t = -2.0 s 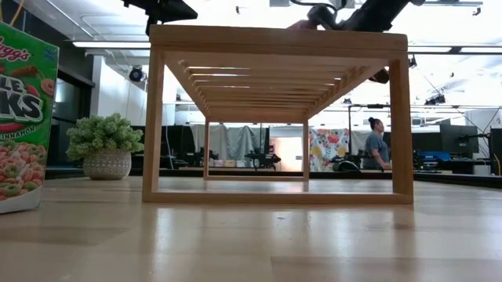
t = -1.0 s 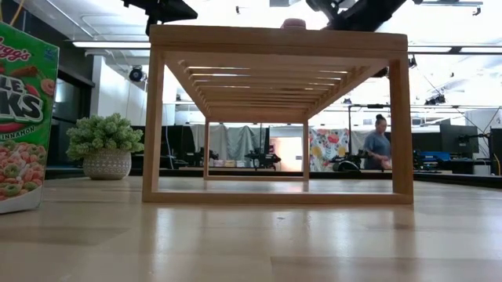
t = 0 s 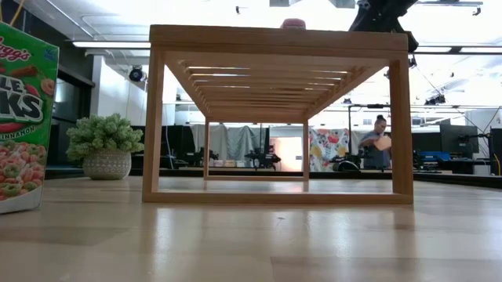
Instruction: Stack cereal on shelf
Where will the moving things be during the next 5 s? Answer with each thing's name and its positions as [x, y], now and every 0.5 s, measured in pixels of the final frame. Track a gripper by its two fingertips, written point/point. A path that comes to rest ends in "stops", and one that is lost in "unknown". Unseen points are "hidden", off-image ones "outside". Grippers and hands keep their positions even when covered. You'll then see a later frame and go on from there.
red cereal box: hidden hidden hidden hidden hidden hidden hidden hidden [231, 8] [245, 26] [252, 38]
robot's left gripper: outside outside outside outside outside outside outside outside [233, 15]/[232, 9] [245, 27]/[244, 20] [253, 35]/[253, 26]
robot's right gripper: [341, 54]/[341, 54] [345, 59]/[345, 59] [354, 70]/[354, 70] stops

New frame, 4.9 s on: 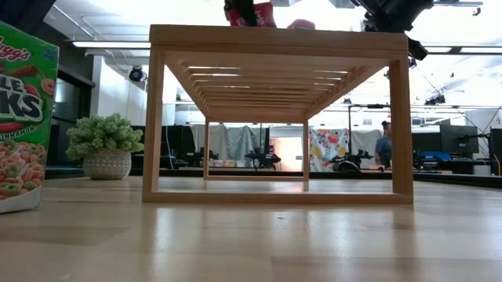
red cereal box: [252, 37] [253, 41] [254, 45] [254, 45] [254, 45] hidden hidden [254, 52] hidden hidden hidden
robot's left gripper: [252, 34]/[252, 26] [250, 30]/[250, 17] outside outside [245, 46]/[245, 46] [247, 64]/[247, 64] [245, 72]/[245, 72] [248, 64]/[248, 64] [234, 68]/[234, 68] [215, 13]/[215, 12] [221, 48]/[226, 34]
robot's right gripper: [354, 73]/[354, 73] [354, 73]/[354, 73] [351, 70]/[351, 70] [350, 70]/[350, 70] [334, 58]/[334, 58] [315, 70]/[315, 70] [312, 64]/[312, 64] [314, 66]/[314, 66] [314, 66]/[314, 66] [315, 49]/[315, 49] [320, 54]/[320, 54]

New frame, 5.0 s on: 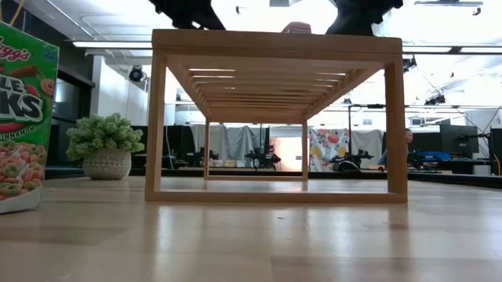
red cereal box: hidden hidden hidden hidden hidden [251, 9] [261, 39] [259, 44] [257, 49] stops
robot's left gripper: [221, 48]/[226, 34] [230, 58]/[234, 41] [242, 67]/[245, 50] [241, 57]/[243, 44] [231, 32]/[230, 20] [244, 18]/[238, 8] [252, 39]/[246, 32] [254, 44]/[249, 35] [253, 29]/[248, 18] outside [230, 31]/[230, 31]

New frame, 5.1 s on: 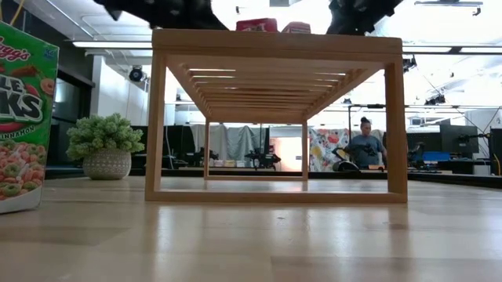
robot's left gripper: [237, 42]/[237, 42] [243, 68]/[243, 68] [241, 73]/[241, 73] [239, 75]/[239, 75] [241, 71]/[241, 71] [223, 49]/[223, 49] [231, 55]/[231, 55] [231, 59]/[231, 59] [231, 59]/[231, 59] [240, 64]/[240, 64] [245, 76]/[245, 76]
robot's right gripper: [315, 63]/[315, 63] [309, 69]/[309, 69] [309, 67]/[309, 67] [303, 58]/[303, 59] [304, 61]/[304, 61] [308, 66]/[308, 66] [317, 75]/[317, 75] [323, 79]/[323, 79] [328, 70]/[328, 70] [311, 81]/[311, 81] [304, 69]/[304, 69]

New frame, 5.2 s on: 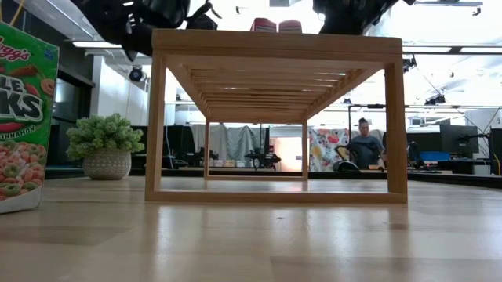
robot's left gripper: [244, 77]/[244, 77] [231, 68]/[231, 68] [241, 80]/[241, 80] [242, 81]/[242, 81] [242, 75]/[242, 75] [250, 77]/[250, 77] [251, 77]/[251, 77] [236, 78]/[236, 78] outside outside outside
robot's right gripper: [304, 68]/[304, 68] [319, 68]/[319, 68] [303, 83]/[303, 83] [295, 88]/[295, 88] [294, 85]/[294, 85] [291, 80]/[291, 80] [299, 87]/[299, 87] [307, 84]/[307, 84] [328, 67]/[328, 67] [336, 70]/[337, 70] [339, 73]/[339, 73]

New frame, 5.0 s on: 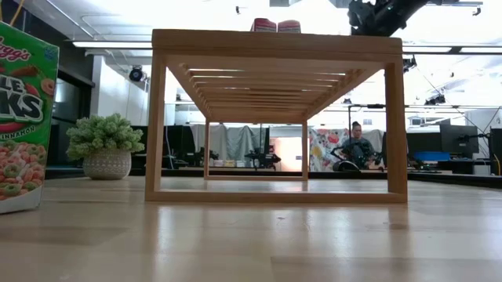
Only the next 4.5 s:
green Apple Jacks cereal box: [16, 119] [16, 119] [16, 119] [18, 119] [21, 119] [23, 118] [23, 118] [26, 112] [30, 105] hidden
robot's left gripper: outside outside outside outside outside/[21, 23] outside/[32, 36] outside/[26, 62] outside outside/[5, 96] outside

